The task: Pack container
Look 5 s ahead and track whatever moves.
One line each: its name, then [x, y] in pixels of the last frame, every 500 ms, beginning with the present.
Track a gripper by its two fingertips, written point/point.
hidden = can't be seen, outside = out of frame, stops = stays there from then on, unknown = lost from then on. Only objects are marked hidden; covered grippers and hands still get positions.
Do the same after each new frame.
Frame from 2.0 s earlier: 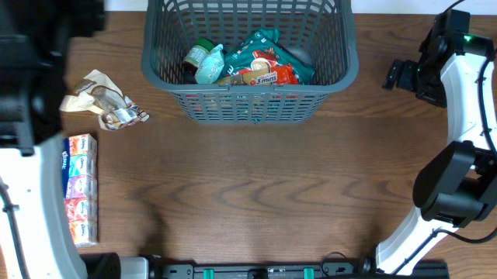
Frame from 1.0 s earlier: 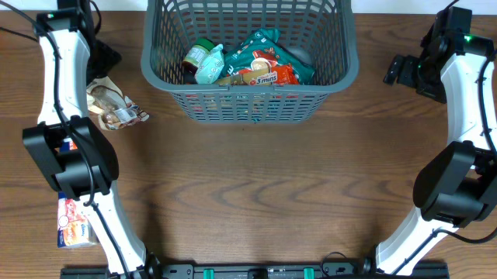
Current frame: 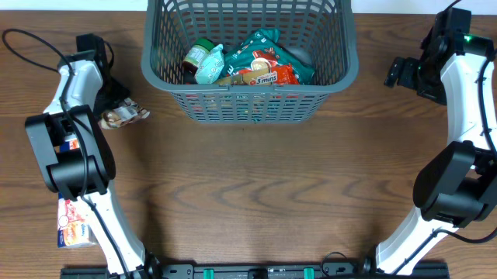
beige and brown snack pouch: [106, 102] [115, 101] [129, 40] [216, 35] [246, 46] [244, 62] [238, 71] stops
robot's left gripper: [97, 117]/[117, 101] [116, 106]/[118, 105] outside [225, 16]/[226, 18] [237, 41]/[238, 44] [234, 34]/[238, 48] [105, 4]/[157, 32] [40, 130]/[100, 125] [51, 178]/[103, 169] [30, 180]/[78, 171] [53, 183]/[94, 179]

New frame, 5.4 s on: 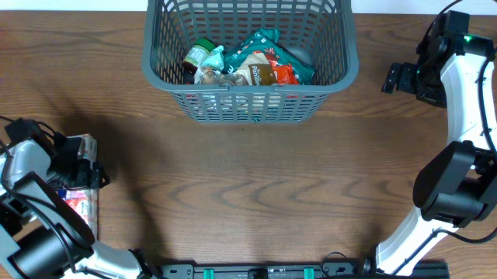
multicolour tissue multipack: [78, 191] [87, 138] [97, 85] [130, 49] [197, 41] [250, 35] [248, 41] stops
robot's left gripper: [63, 186]/[101, 183] [82, 185]/[86, 184] [80, 125]/[85, 123] outside outside [248, 28]/[253, 43] outside/[252, 35] [53, 34]/[112, 42] [52, 98]/[115, 101] [108, 165]/[159, 176] [123, 168]/[169, 186]
robot's right gripper: [388, 88]/[427, 98] [388, 88]/[426, 98] [388, 86]/[427, 97] [387, 87]/[426, 97] [387, 91]/[426, 101] [387, 90]/[426, 101] [387, 90]/[426, 98] [388, 33]/[435, 37] [355, 66]/[414, 64] [357, 132]/[412, 136] [337, 161]/[381, 165]

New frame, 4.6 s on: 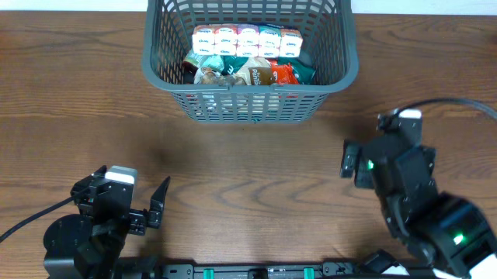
robot's left gripper: [109, 166]/[159, 177] [124, 168]/[170, 187] [124, 168]/[170, 187] [124, 168]/[170, 187] [124, 168]/[170, 187] [124, 168]/[170, 187] [124, 168]/[170, 187] [124, 168]/[170, 187] [121, 167]/[169, 182] [114, 174]/[159, 172] [118, 170]/[159, 165]
robot's right gripper: [353, 142]/[406, 146] [335, 163]/[379, 166] [336, 170]/[380, 171] [354, 159]/[396, 169] [359, 160]/[399, 167] [360, 157]/[402, 162] [356, 157]/[399, 160] stops

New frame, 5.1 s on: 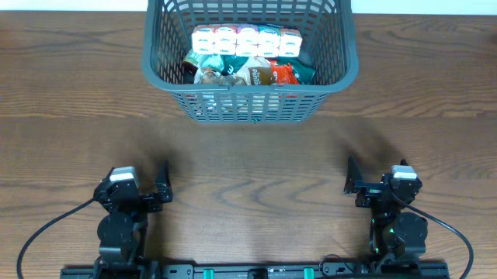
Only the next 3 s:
robot's left gripper: [116, 169]/[157, 163] [107, 164]/[149, 156] [124, 157]/[167, 158] [130, 156]/[173, 160] stops

